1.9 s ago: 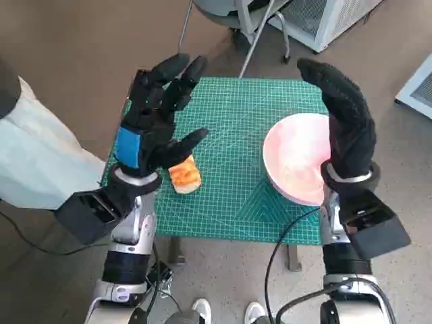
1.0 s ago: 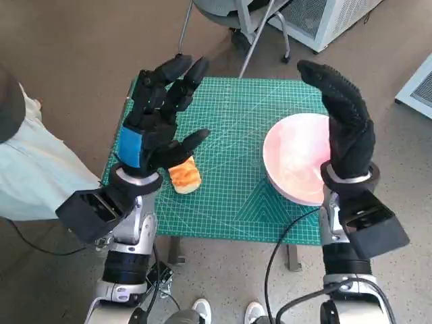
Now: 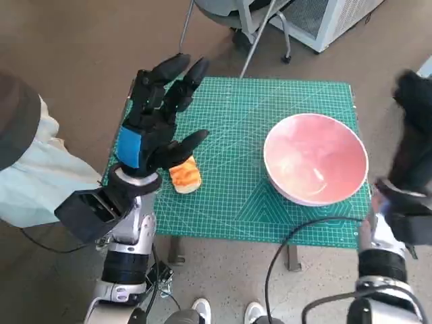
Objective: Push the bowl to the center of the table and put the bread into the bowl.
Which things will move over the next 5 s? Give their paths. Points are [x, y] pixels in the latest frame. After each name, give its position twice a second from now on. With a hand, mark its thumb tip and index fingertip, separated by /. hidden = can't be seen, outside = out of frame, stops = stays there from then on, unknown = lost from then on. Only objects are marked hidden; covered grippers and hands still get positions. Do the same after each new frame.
pink bowl: [315, 159] [315, 159] [304, 159] [294, 159] [269, 153] [255, 148] stops
hand on the left: [207, 132]/[188, 57] [207, 132]/[185, 55] [199, 137]/[176, 59] [192, 141]/[167, 64] [161, 145]/[136, 72] [134, 146]/[131, 86] [146, 156]/[151, 102] [158, 166]/[171, 117] [166, 172]/[186, 128] [165, 172]/[185, 133] [165, 172]/[185, 138]
hand on the right: [431, 135]/[406, 74] [431, 143]/[410, 113] [407, 139]/[383, 119] [383, 135]/[355, 125] [369, 117]/[338, 107] [354, 102]/[323, 95] [373, 95]/[328, 75] [391, 88]/[333, 55] [407, 95]/[337, 48] [412, 104]/[340, 54] [414, 111]/[342, 59]

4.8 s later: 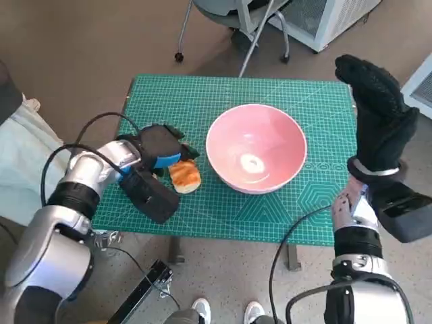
long striped bread: [182, 168] [182, 168] [181, 169] [171, 159] [176, 115] [222, 104] [254, 130] [254, 153] [252, 159] stops
hand on the left: [164, 173]/[184, 136] [166, 171]/[187, 142] [166, 171]/[187, 144] [156, 161]/[178, 133] [158, 122]/[181, 82] [203, 114]/[229, 65] [234, 134]/[263, 95] [235, 145]/[270, 106] [201, 147]/[230, 92] [153, 153]/[170, 86] [124, 181]/[152, 129]
hand on the right: [415, 109]/[342, 58] [413, 114]/[342, 61] [411, 118]/[341, 65] [410, 121]/[340, 68] [406, 122]/[335, 69] [404, 122]/[333, 69] [403, 124]/[331, 73] [405, 126]/[332, 74] [406, 125]/[333, 72] [404, 124]/[330, 72] [393, 124]/[320, 76]

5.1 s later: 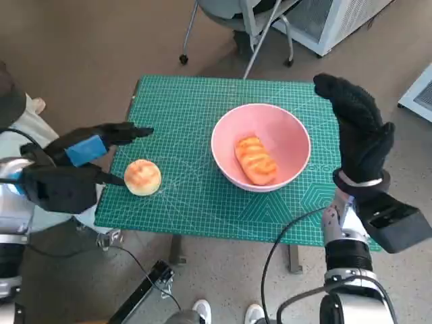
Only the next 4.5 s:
round bread bun: [138, 180] [138, 180] [139, 178] [144, 169] [168, 161] [202, 155] [237, 149] [248, 150] [244, 155] [239, 161]
hand on the left: [126, 183]/[153, 130] [125, 186]/[155, 147] [128, 187]/[156, 156] [133, 180]/[158, 150] [155, 171]/[181, 137] [187, 165]/[216, 124] [220, 158]/[252, 111] [223, 148]/[243, 92] [207, 136]/[206, 70] [190, 124]/[168, 47]
hand on the right: [391, 124]/[319, 77] [393, 125]/[319, 78] [395, 126]/[320, 79] [401, 125]/[324, 77] [403, 124]/[326, 76] [401, 123]/[324, 76] [399, 122]/[322, 75] [401, 117]/[322, 67] [406, 110]/[323, 55] [411, 103]/[324, 43]

